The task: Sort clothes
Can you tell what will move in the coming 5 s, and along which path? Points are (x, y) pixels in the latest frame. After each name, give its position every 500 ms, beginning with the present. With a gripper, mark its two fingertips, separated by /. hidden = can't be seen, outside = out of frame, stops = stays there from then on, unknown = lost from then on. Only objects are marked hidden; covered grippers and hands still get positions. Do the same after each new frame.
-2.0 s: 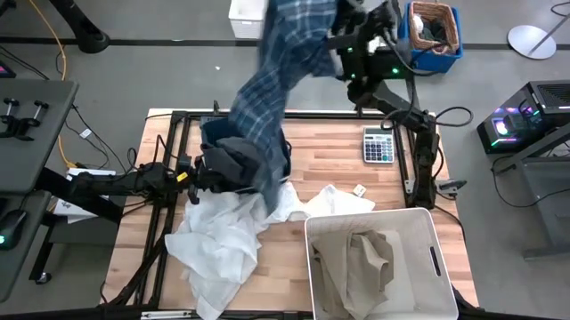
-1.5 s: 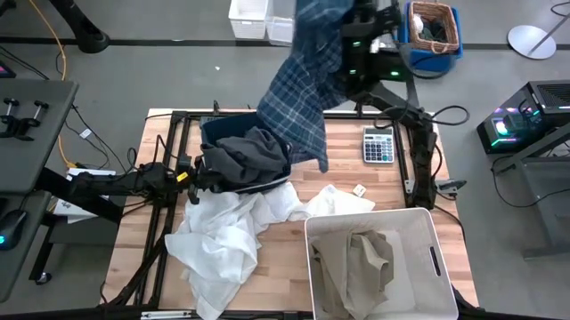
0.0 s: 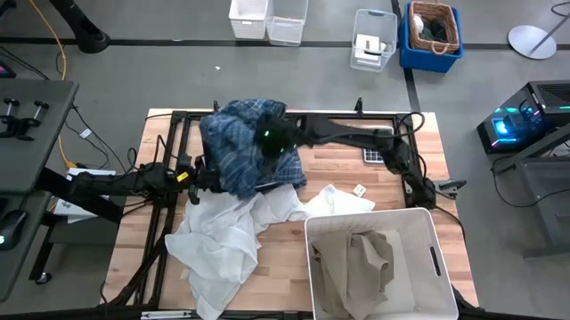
blue plaid shirt: (249, 148) (258, 151) (260, 154) (258, 155) (258, 155) (258, 155) (258, 154) (250, 150) (251, 148) (257, 150) (256, 151)
right gripper: (251, 145)/(249, 140) (253, 167)/(251, 163) (256, 171)/(250, 157) (273, 163)/(264, 143) (291, 167)/(282, 147) (303, 174)/(294, 154) (292, 177)/(287, 165) (272, 154)/(270, 150) (261, 156)/(259, 151) (261, 165)/(256, 155) (261, 157)/(253, 141)

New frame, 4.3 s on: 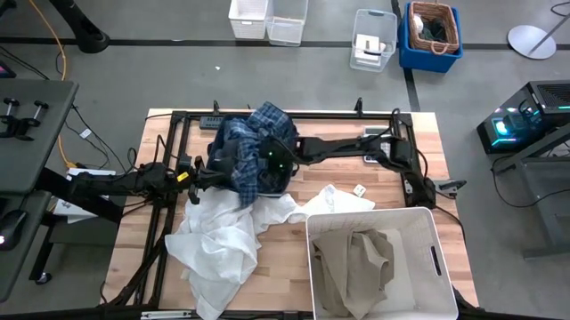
large white shirt: (223, 240) (223, 240) (223, 240) (223, 240) (223, 240) (223, 240) (226, 234) (234, 222) (241, 211) (272, 221) (305, 233)
right gripper: (260, 170)/(257, 164) (262, 159)/(254, 144) (259, 156)/(252, 139) (256, 154)/(251, 136) (259, 189)/(249, 172) (252, 232)/(241, 214) (251, 233)/(242, 216) (258, 204)/(253, 193) (265, 176)/(264, 170) (298, 210)/(297, 205) (333, 249)/(331, 244)

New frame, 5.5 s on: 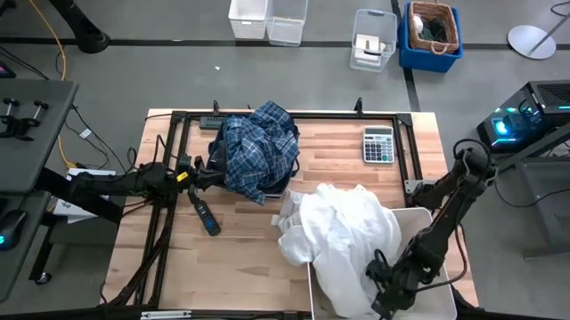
large white shirt: (340, 245) (337, 247) (338, 247) (340, 248) (340, 248) (340, 248) (340, 248) (340, 248) (340, 246) (342, 246) (348, 255)
right gripper: (370, 290)/(368, 285) (362, 288)/(357, 262) (336, 253)/(328, 230) (306, 211)/(294, 196) (299, 209)/(296, 205) (313, 195)/(309, 191) (303, 204)/(288, 192) (299, 214)/(287, 206) (291, 214)/(288, 212) (316, 208)/(313, 205) (356, 258)/(354, 253)

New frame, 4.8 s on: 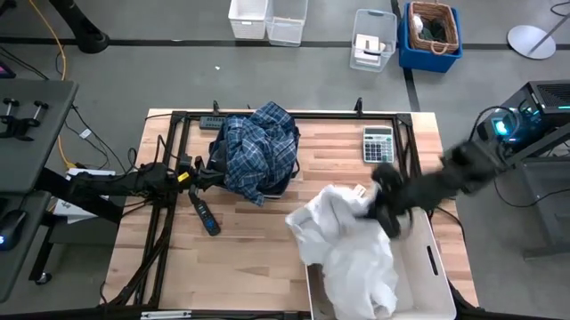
large white shirt: (347, 250) (350, 260) (353, 262) (356, 262) stops
small white cloth with tag: (333, 205) (333, 205) (333, 205) (333, 205) (333, 205) (331, 207) (322, 208) (320, 186) (339, 252) (350, 275) (357, 282)
right gripper: (359, 219)/(358, 214) (355, 297)/(351, 291) (361, 299)/(350, 286) (352, 242)/(332, 233) (343, 196)/(321, 195) (338, 204)/(316, 210) (320, 209)/(313, 211) (324, 185)/(320, 182) (352, 247)/(349, 243) (357, 241)/(350, 240) (356, 213)/(343, 215)

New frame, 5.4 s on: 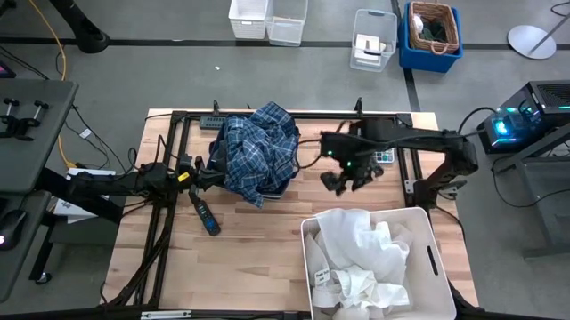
large white shirt: (359, 263) (359, 263) (354, 263) (353, 269) (350, 259) (343, 234) (340, 222) (339, 221) (341, 223) (349, 239) (349, 239)
small white cloth with tag: (363, 288) (363, 288) (365, 297) (366, 298) (364, 282) (356, 254) (352, 242) (352, 242) (353, 246) (357, 264) (357, 265)
white plastic bin: (378, 269) (378, 269) (373, 275) (373, 275) (367, 260) (359, 231) (356, 219) (356, 219) (358, 223) (367, 240) (368, 241)
right gripper: (354, 190)/(337, 196) (354, 213)/(335, 216) (340, 218)/(336, 219) (347, 265)/(343, 263) (327, 249)/(324, 245) (319, 220)/(317, 216) (339, 217)/(336, 213) (346, 193)/(343, 190) (342, 167)/(340, 165) (341, 190)/(338, 187) (361, 172)/(361, 168)

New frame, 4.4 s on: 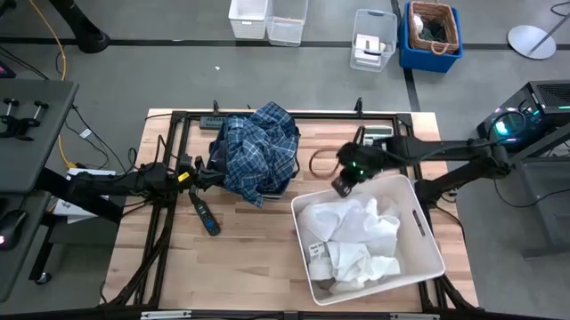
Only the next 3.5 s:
right gripper: (344, 190)/(341, 188) (356, 176)/(354, 172) (372, 175)/(372, 172) (375, 180)/(375, 177) stops

